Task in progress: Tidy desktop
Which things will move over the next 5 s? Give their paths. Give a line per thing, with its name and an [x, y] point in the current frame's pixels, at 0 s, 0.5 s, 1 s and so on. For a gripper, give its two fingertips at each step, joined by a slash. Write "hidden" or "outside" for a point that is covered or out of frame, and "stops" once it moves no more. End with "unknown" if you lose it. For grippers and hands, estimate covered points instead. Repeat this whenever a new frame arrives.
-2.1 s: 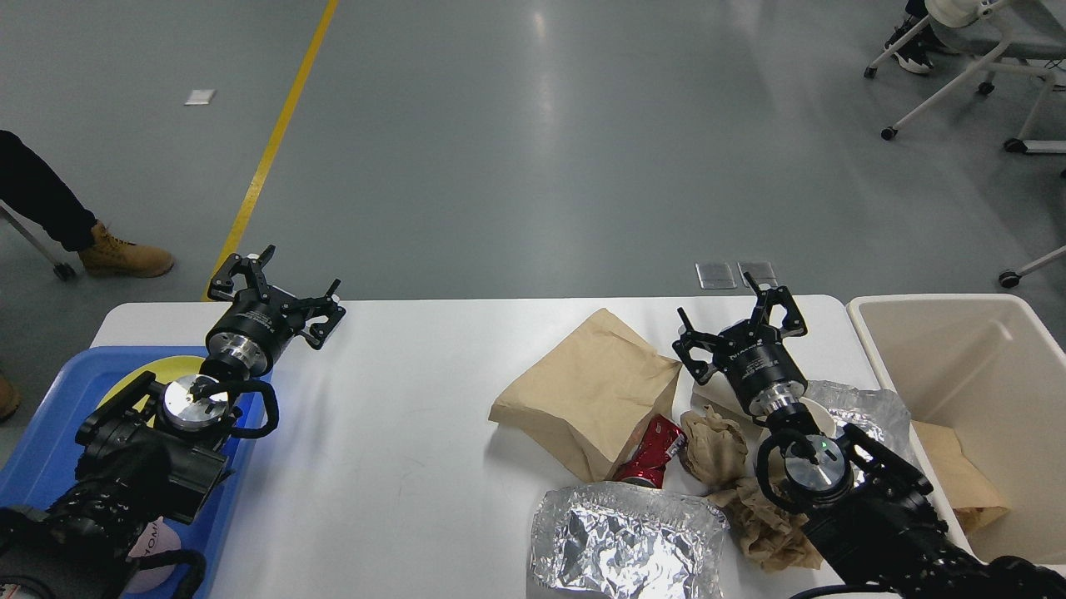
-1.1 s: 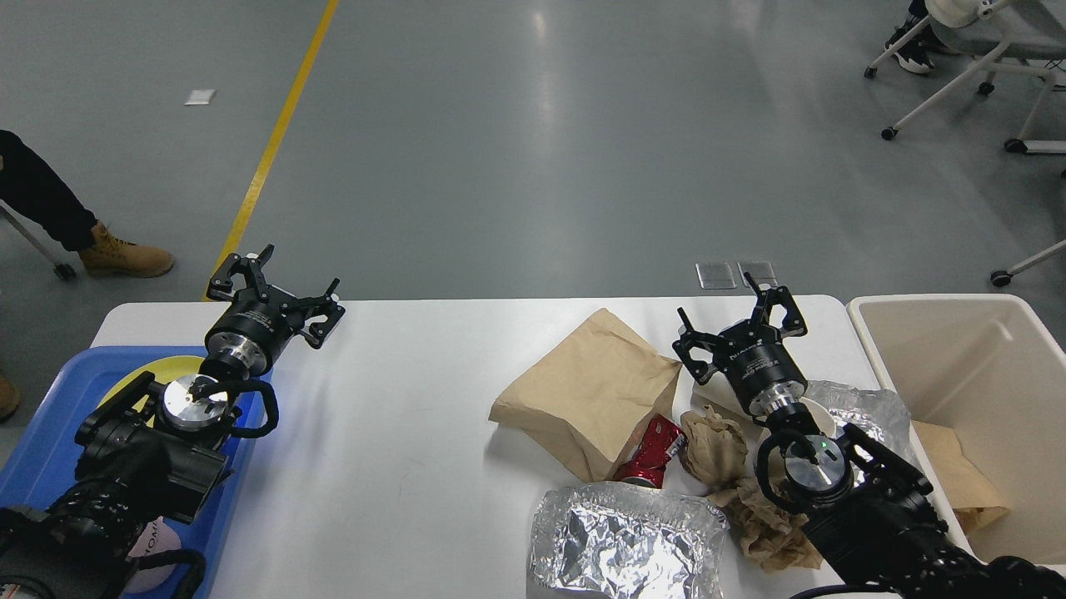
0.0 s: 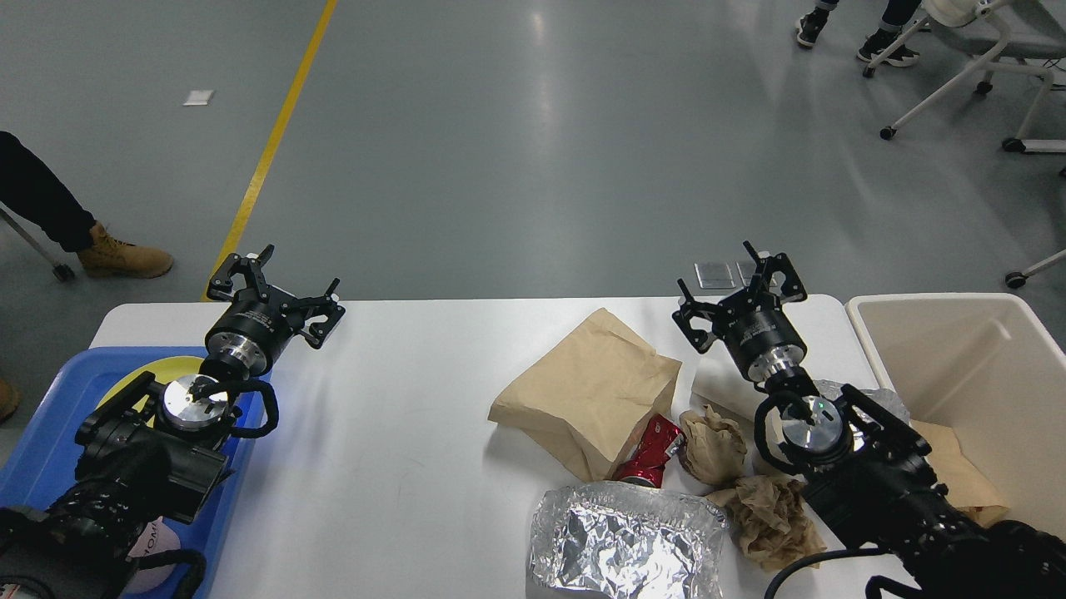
robot's right gripper: [737, 244]/[679, 279] [726, 175]/[665, 214] [730, 141]/[666, 181] [800, 17]/[725, 70] outside/[826, 33] [780, 126]/[838, 166] [815, 239]/[903, 247] [754, 242]/[847, 239] [694, 289]/[785, 275] [703, 291]/[794, 276] [763, 298]/[844, 297]

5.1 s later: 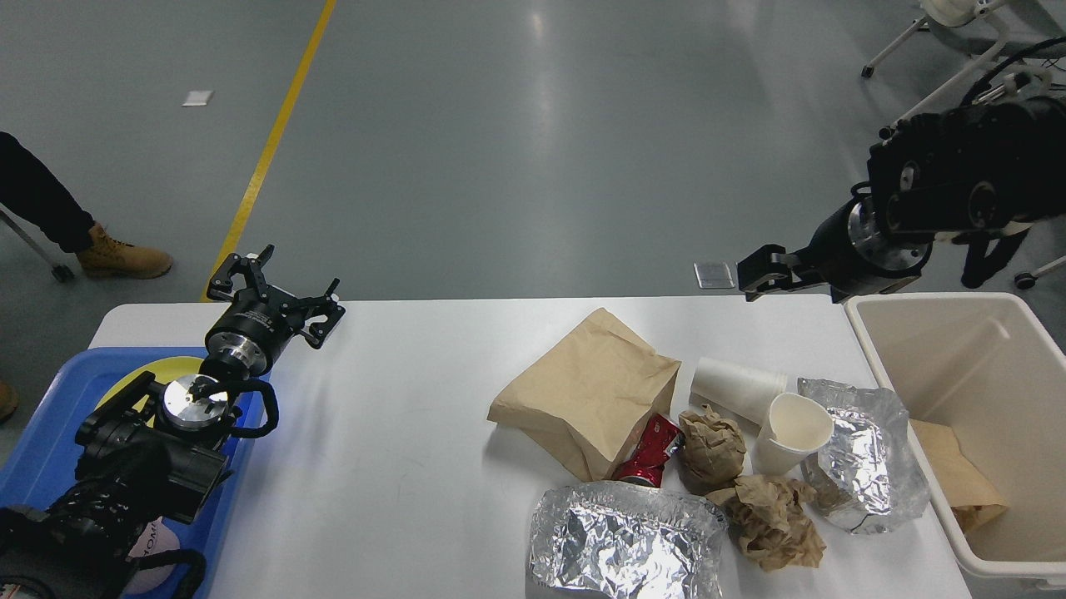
brown paper bag: [590, 394] [590, 394] [590, 394] [590, 394] [586, 409] [560, 386] [615, 342] [831, 199] [1063, 250] [1044, 426] [1004, 475]
robot's right gripper: [763, 294]/[840, 293] [649, 336]/[716, 362] [595, 404]/[655, 434] [602, 417]/[661, 436] [619, 450]/[619, 450] [583, 399]/[583, 399] [643, 351]/[643, 351] [856, 190]/[856, 190] outside outside [1038, 509]/[1044, 509]

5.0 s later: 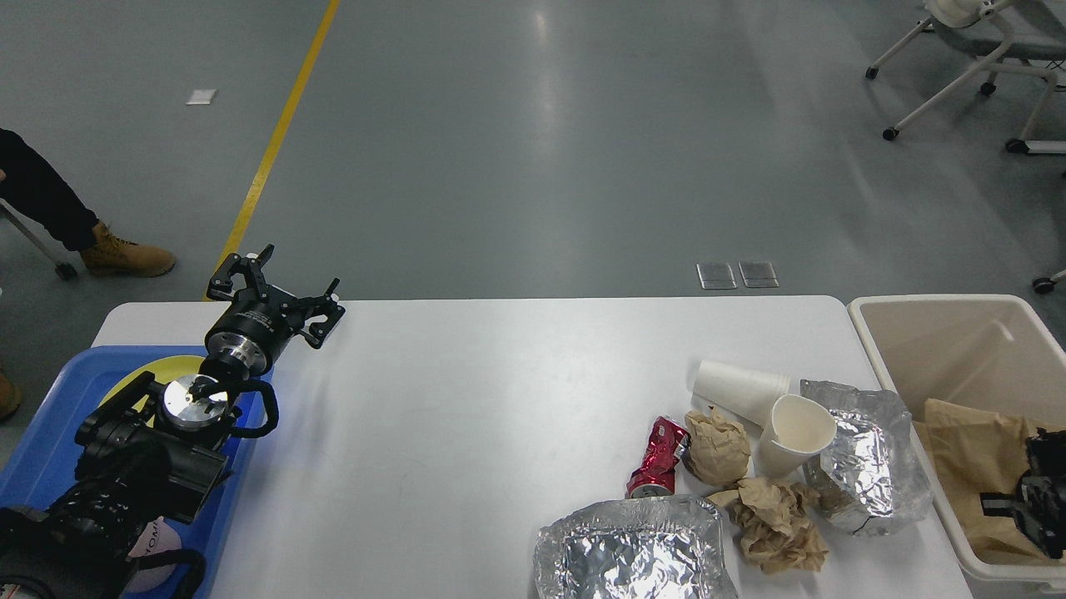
brown paper bag: [1003, 476] [986, 492] stops
white paper cup: [794, 434] [794, 434] [794, 434] [794, 434] [794, 434] [794, 434] [794, 434] [793, 435] [782, 433] [826, 393] [931, 282]
robot's right gripper: [1036, 510]/[1046, 509] [964, 487]/[1044, 495] [1009, 294]/outside [795, 184]/[893, 148] [733, 190]/[828, 166] [828, 358]/[906, 353] [797, 406]/[863, 411] [824, 433]/[850, 436] [792, 448]/[792, 448] [824, 420]/[824, 420] [961, 303]/[961, 303]

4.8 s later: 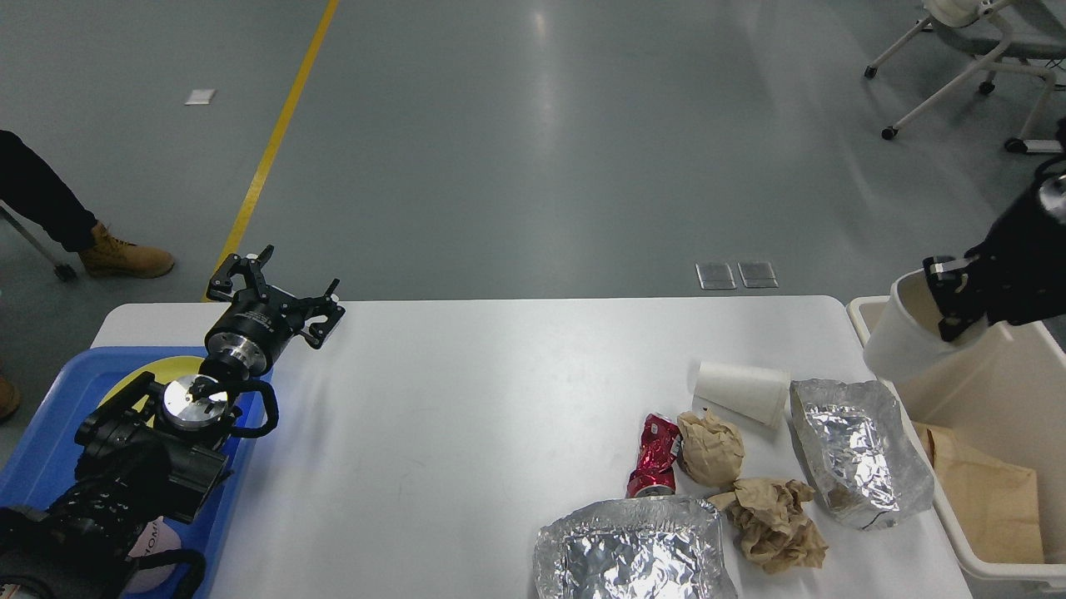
white paper cup: [918, 326] [960, 189] hidden hidden [989, 527] hidden hidden hidden hidden hidden hidden
robot's right gripper: [916, 361]/[916, 361] [969, 176]/[969, 176] outside outside [1064, 523]/[1064, 523] [987, 508]/[1057, 512] [1044, 480]/outside [1022, 296]/outside [799, 124]/[904, 95] [826, 175]/[928, 155] [852, 397]/[935, 391]

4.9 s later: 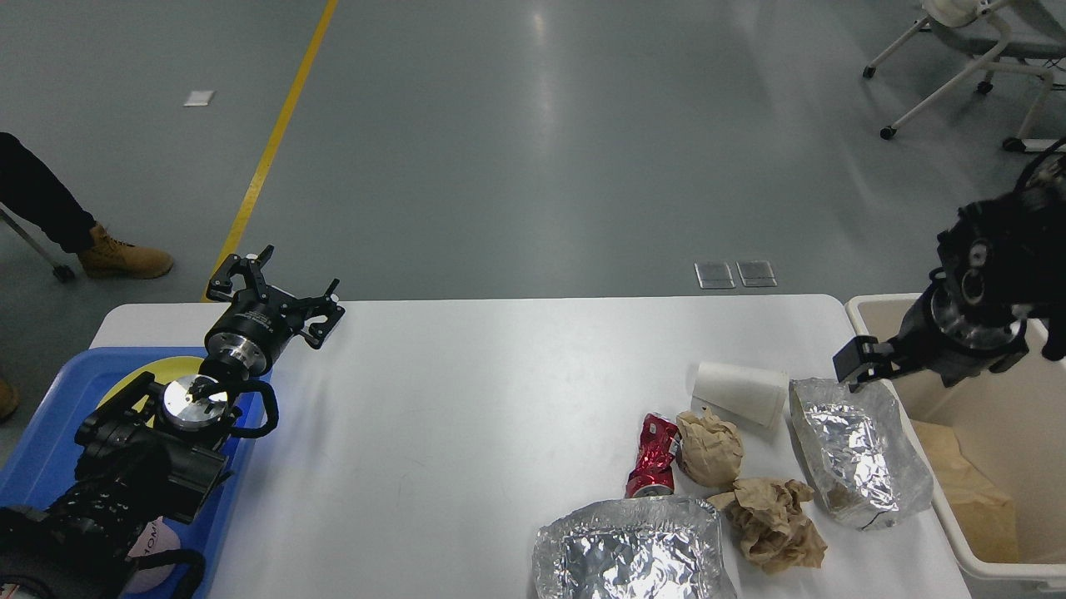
small crumpled foil tray: [861, 453] [861, 453] [861, 453] [871, 443] [967, 409] [1005, 223] hidden hidden hidden [986, 449] [939, 456]
robot's right gripper: [856, 382]/[942, 375] [815, 457]/[887, 449] [826, 478]/[837, 477] [829, 481]/[829, 481] [912, 444]/[912, 444] [997, 238]/[997, 238] [1063, 151]/[1063, 151] outside [1045, 492]/[1045, 492] [958, 482]/[1019, 479] [968, 466]/[1036, 470]

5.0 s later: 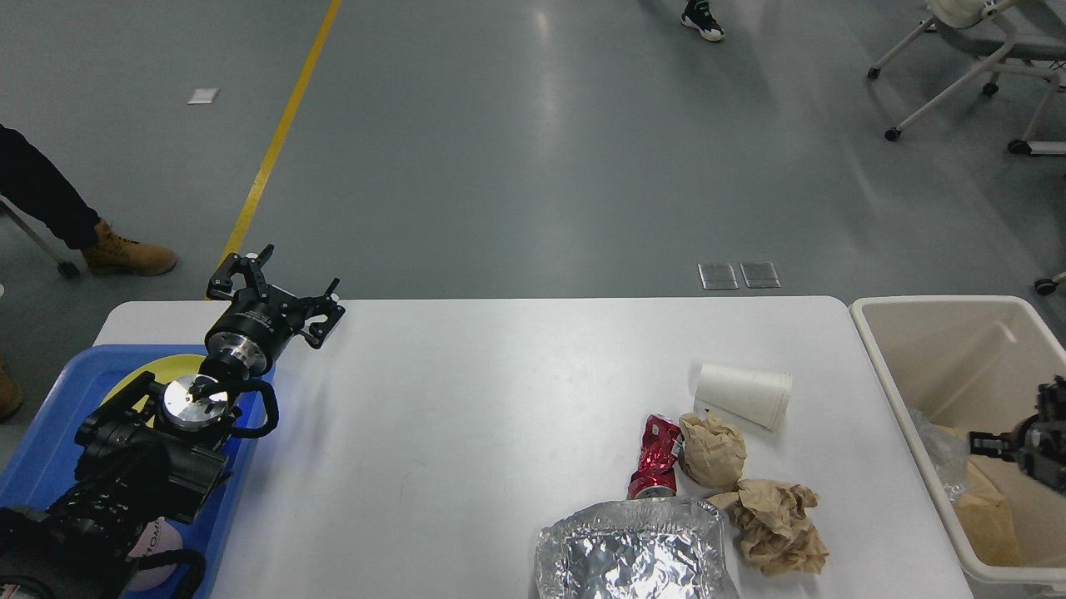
brown paper ball: [710, 449] [710, 449] [710, 449] [710, 449] [710, 449] [710, 451] [716, 458] [726, 473] [784, 440] [883, 334] hidden
loosely crumpled brown paper: [773, 522] [773, 522] [773, 522] [773, 522] [773, 522] [773, 522] [778, 528] [791, 542] [798, 550] stops
robot's right gripper: [972, 463]/[1040, 467] [1037, 329]/outside [809, 187]/[909, 168] [741, 270]/[832, 246] [697, 423]/[772, 404] [714, 461]/[783, 454] [695, 444]/[760, 448] [726, 488]/[726, 488] [746, 444]/[746, 444] [889, 298]/[889, 298] [962, 194]/[962, 194]

